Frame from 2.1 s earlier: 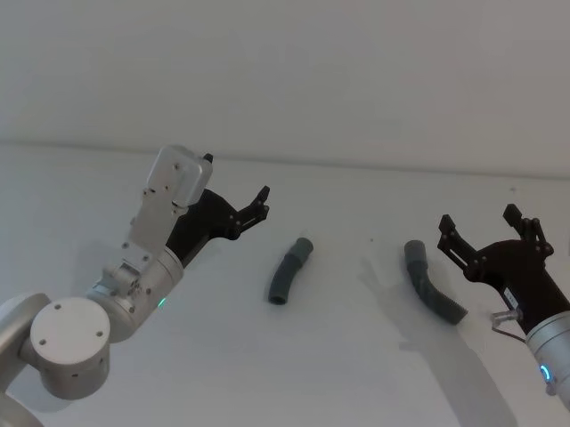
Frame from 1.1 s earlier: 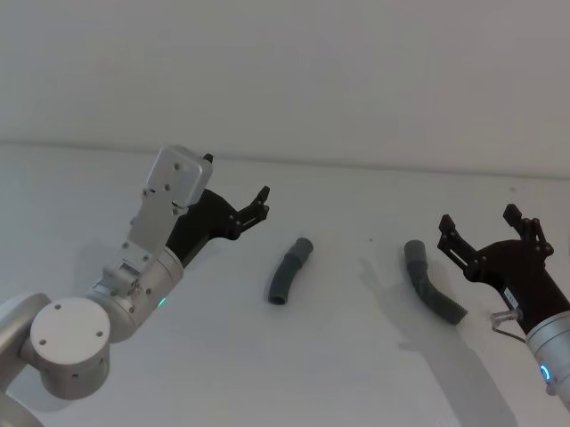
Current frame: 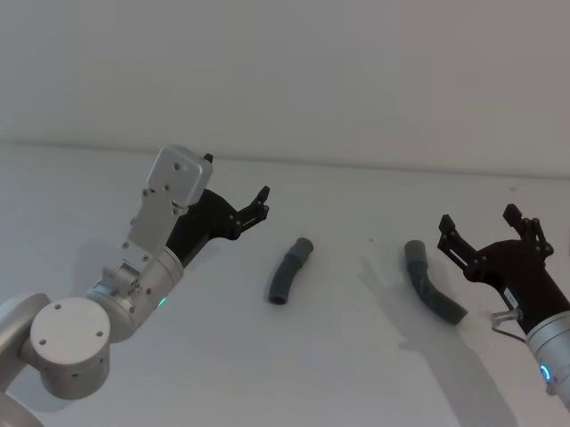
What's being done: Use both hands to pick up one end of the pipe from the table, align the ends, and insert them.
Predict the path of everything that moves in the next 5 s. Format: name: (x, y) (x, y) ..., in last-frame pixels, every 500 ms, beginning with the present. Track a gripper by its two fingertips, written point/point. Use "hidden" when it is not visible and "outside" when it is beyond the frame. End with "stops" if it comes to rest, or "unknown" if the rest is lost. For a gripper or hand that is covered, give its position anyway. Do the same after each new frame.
left gripper: (209, 156)/(266, 188) (209, 156)/(266, 188) (209, 156)/(266, 188) (222, 162)/(277, 194) (243, 177)/(297, 203) (260, 197)/(312, 218) (268, 215)/(318, 237) (266, 227)/(317, 251) (266, 237)/(315, 262) stops
right gripper: (446, 216)/(511, 206) (446, 216)/(511, 206) (446, 216)/(511, 206) (445, 224)/(509, 210) (441, 238)/(503, 223) (433, 250)/(494, 233) (422, 262)/(480, 243) (414, 273)/(470, 254) (407, 283)/(461, 264) (404, 285)/(457, 267) (406, 283)/(451, 267)

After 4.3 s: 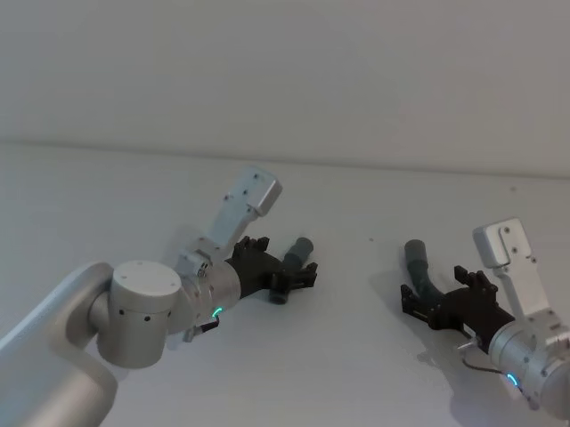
gray hose with white connector: (289, 270) (289, 270) (286, 267) (282, 264) (281, 263) (288, 255) (302, 241) (316, 228) (326, 219) (331, 214) (331, 214)
gray hose with wide socket: (430, 285) (430, 285) (430, 285) (432, 283) (431, 282) (437, 271) (452, 252) (471, 238) (475, 237) (470, 243) (475, 248)
left gripper: (266, 238)/(314, 264) (265, 238)/(313, 264) (272, 241)/(307, 260) (278, 246)/(299, 257) (280, 246)/(297, 256) (288, 238)/(306, 250) (305, 224)/(320, 243) (326, 216)/(332, 236) (338, 207)/(337, 230) (345, 201)/(338, 229) (346, 202)/(338, 231)
right gripper: (404, 286)/(458, 267) (403, 285)/(455, 266) (411, 281)/(445, 269) (421, 279)/(436, 273) (423, 278)/(435, 274) (429, 266)/(441, 261) (444, 248)/(455, 242) (462, 235)/(473, 226) (464, 236)/(475, 224) (456, 242)/(466, 230) (462, 249)/(471, 236)

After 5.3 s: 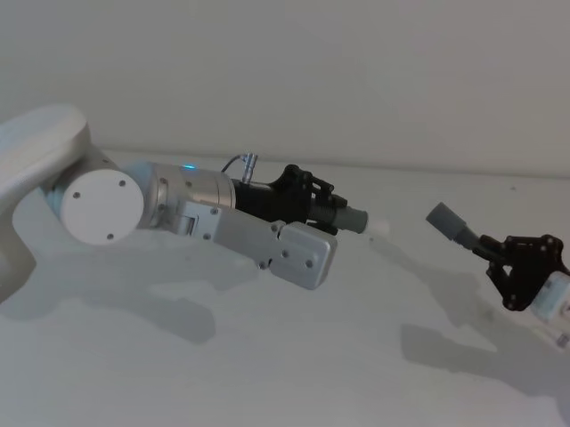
gray hose with wide socket: (486, 248) (480, 264) (473, 280) (465, 275) (456, 269) (450, 265) (448, 262) (445, 260) (442, 259) (438, 259) (435, 259)
right gripper: (474, 250)/(483, 237) (468, 268)/(476, 254) (461, 286)/(468, 272) (453, 281)/(460, 266) (445, 275)/(452, 261) (439, 271)/(446, 256) (437, 269)/(444, 254) (435, 266)/(441, 251) (432, 265)/(438, 250) (428, 265)/(434, 249) (425, 264)/(431, 249)

